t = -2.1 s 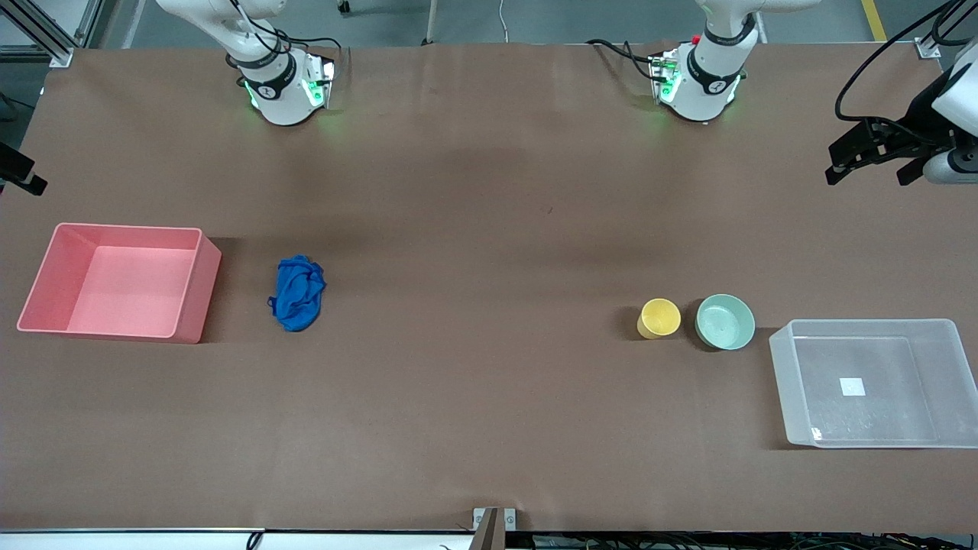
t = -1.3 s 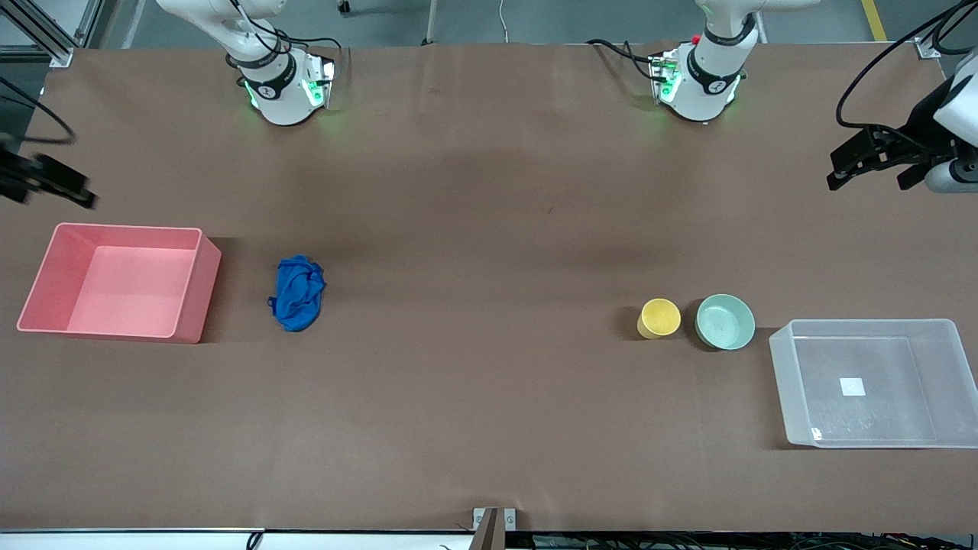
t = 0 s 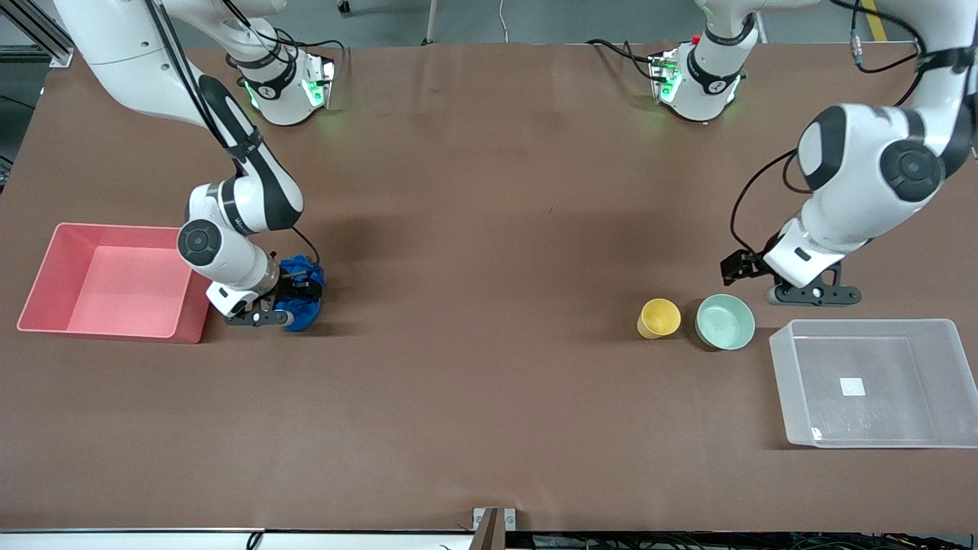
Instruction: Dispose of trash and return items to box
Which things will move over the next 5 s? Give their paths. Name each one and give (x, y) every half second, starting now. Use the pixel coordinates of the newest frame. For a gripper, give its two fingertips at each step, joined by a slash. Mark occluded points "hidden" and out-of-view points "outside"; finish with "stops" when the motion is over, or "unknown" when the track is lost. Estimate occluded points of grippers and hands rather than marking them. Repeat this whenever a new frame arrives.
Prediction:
crumpled blue cloth: (298, 292) (281, 282) (264, 273) (211, 262) (97, 248) (139, 274) (150, 286) stops
mint green bowl: (724, 321) (724, 321) (724, 321) (723, 320) (718, 318) (742, 303) (798, 317) (862, 355) (871, 387) (861, 390) (854, 393)
robot's left gripper: (727, 281)/(773, 283) (729, 300)/(768, 300) (734, 301)/(769, 298) (726, 311)/(757, 303) (735, 317)/(739, 316) (761, 303)/(763, 303) (821, 322)/(822, 322) (889, 361)/(891, 361) (893, 391)/(894, 391) (877, 393)/(893, 393) (897, 377)/(952, 380)
robot's right gripper: (280, 298)/(315, 297) (295, 299)/(303, 298) (294, 294)/(299, 294) (192, 249)/(197, 250) (79, 247)/(84, 247) (124, 275)/(132, 275) (93, 281)/(133, 282) (49, 248)/(102, 255) outside/(28, 184) outside/(29, 190) outside/(32, 190)

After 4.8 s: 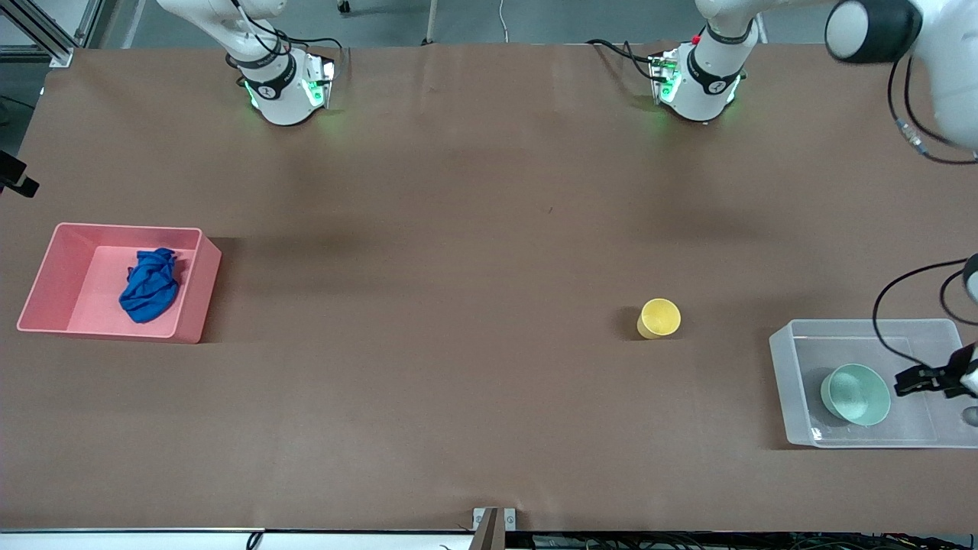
yellow cup: (659, 318) (659, 318) (659, 318) (659, 318) (685, 325) (731, 336) (803, 358) (869, 379) stops
robot's left gripper: (899, 391)/(943, 393) (807, 323)/(858, 329) (695, 307)/(739, 314) (658, 319)/(692, 327) (665, 324)/(672, 325) (721, 338)/(722, 338) (872, 372)/(874, 372) (881, 382)/(883, 382) (888, 389)/(913, 388) (902, 365)/(960, 371) (831, 284)/(887, 289)

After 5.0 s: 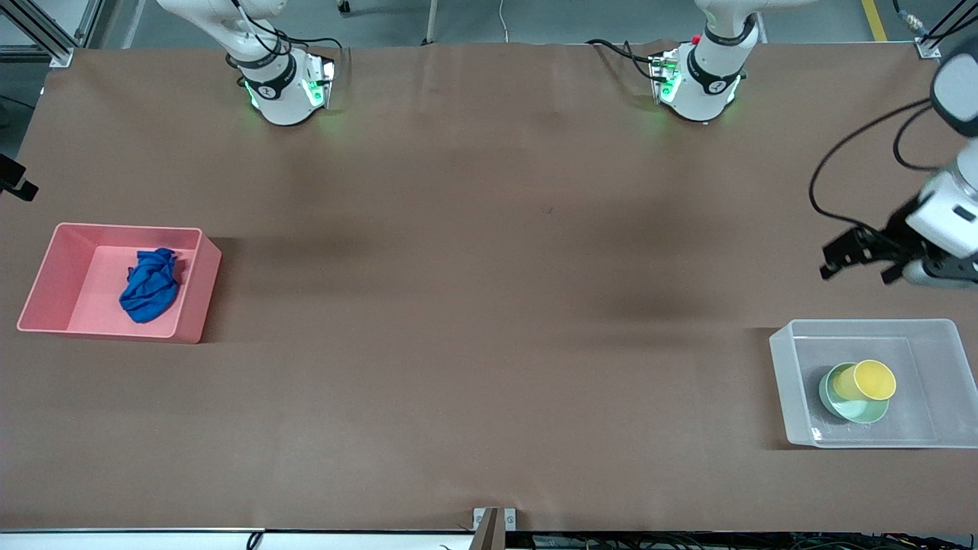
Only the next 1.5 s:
robot's left gripper: (827, 277)/(883, 282) (835, 225)/(897, 229) (851, 191)/(916, 196) (845, 193)/(908, 194)

